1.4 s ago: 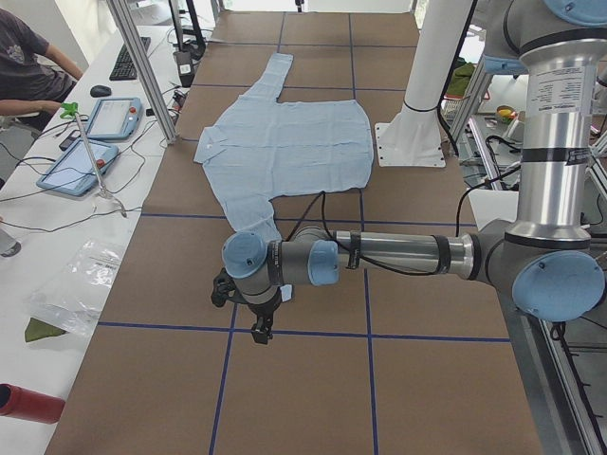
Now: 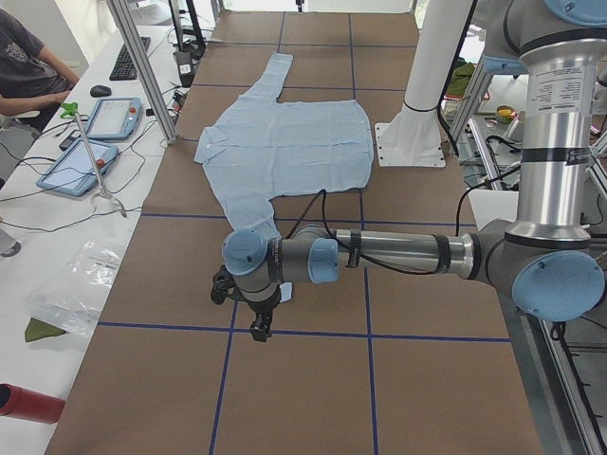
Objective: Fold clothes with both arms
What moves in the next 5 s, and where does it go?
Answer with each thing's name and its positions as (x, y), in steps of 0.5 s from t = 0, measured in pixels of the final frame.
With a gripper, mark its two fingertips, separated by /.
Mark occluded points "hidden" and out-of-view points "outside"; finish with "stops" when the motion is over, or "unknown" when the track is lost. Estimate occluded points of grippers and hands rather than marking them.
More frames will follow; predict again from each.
robot's left gripper: (268, 334)/(277, 300) (265, 331)/(275, 298) (252, 307)/(266, 276) (241, 293)/(258, 264) (241, 297)/(259, 269) (242, 282)/(261, 254) stops
robot's right gripper: (302, 13)/(304, 5) (301, 11)/(304, 4) (299, 13)/(300, 5) (294, 19)/(296, 13) (292, 32)/(293, 25) (288, 43)/(289, 35) (288, 53)/(290, 45) (289, 56)/(291, 48) (290, 59)/(291, 53) stops

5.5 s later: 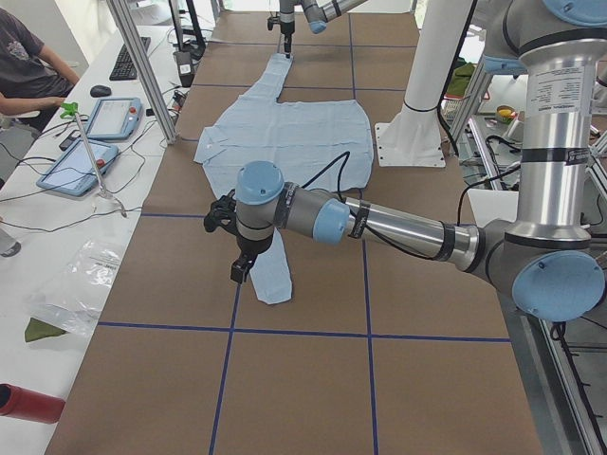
robot's right gripper: (289, 58)/(290, 53) (290, 58)/(291, 53) (290, 58)/(291, 54) (290, 57)/(291, 56) (288, 54)/(288, 54) (283, 47)/(283, 47) (276, 48)/(276, 48) (275, 65)/(275, 65) (269, 94)/(269, 94) (257, 114)/(257, 114) (249, 119)/(249, 119)

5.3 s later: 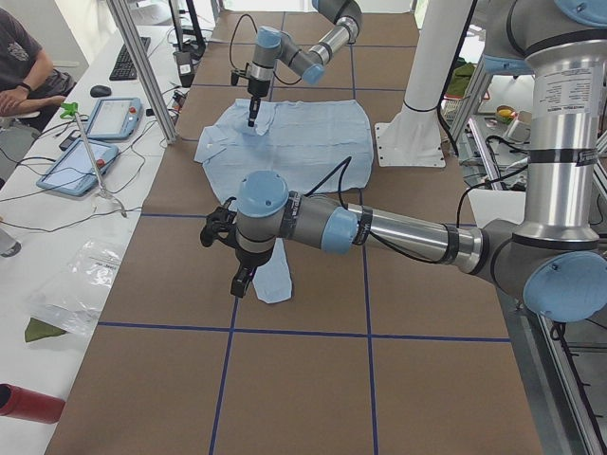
robot's left gripper: (242, 291)/(258, 260) (241, 292)/(257, 261) (238, 290)/(254, 259) (237, 289)/(251, 257) (244, 291)/(250, 257) (261, 287)/(263, 255) (266, 296)/(268, 268) (276, 290)/(274, 264) (280, 291)/(276, 267) (284, 302)/(281, 278) (286, 302)/(283, 282)
robot's right gripper: (251, 127)/(251, 127) (262, 143)/(262, 143) (266, 157)/(265, 152) (267, 158)/(265, 146) (260, 131)/(260, 119) (266, 92)/(265, 79) (278, 73)/(276, 61) (280, 72)/(278, 61) stops

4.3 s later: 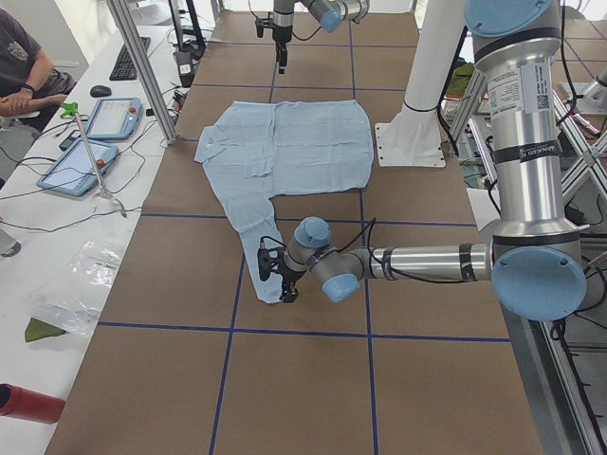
light blue long-sleeved shirt: (281, 163) (281, 163) (281, 163) (281, 163) (281, 163) (281, 163) (281, 161) (282, 158) (283, 154) (284, 149) (285, 146)
robot's left gripper: (282, 298)/(279, 274) (285, 302)/(282, 281) (287, 300)/(285, 283) (290, 302)/(288, 285) (291, 300)/(289, 289) (292, 292)/(292, 292) (291, 274)/(291, 274) (266, 220)/(266, 220) (249, 157)/(249, 157) (243, 101)/(243, 100) (252, 90)/(252, 90)
robot's right gripper: (282, 74)/(279, 63) (283, 75)/(280, 64) (283, 76)/(280, 64) (283, 76)/(280, 64) (283, 76)/(281, 64) (283, 76)/(281, 64) (284, 75)/(282, 64) (291, 70)/(288, 59) (300, 62)/(298, 51) stops

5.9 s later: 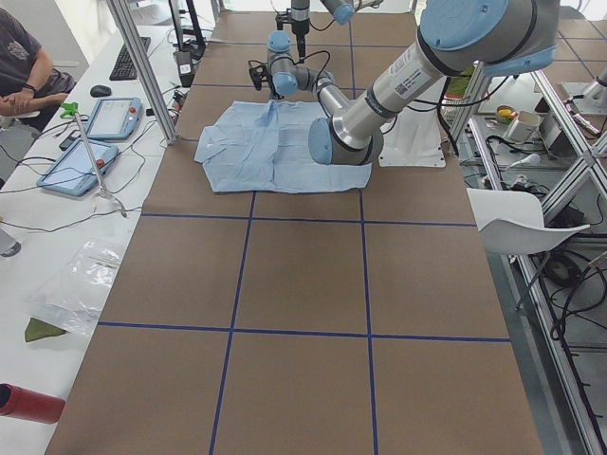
robot's left gripper: (275, 99)/(275, 99) (277, 109)/(274, 96) (278, 120)/(273, 104) (291, 131)/(287, 112) (301, 134)/(296, 114) stops
robot's right gripper: (302, 64)/(301, 53) (302, 64)/(300, 53) (302, 62)/(301, 51) (312, 73)/(312, 64) (338, 89)/(338, 79) (349, 97)/(348, 86) (349, 105)/(348, 94) (352, 105)/(351, 95) (355, 106)/(354, 96) stops

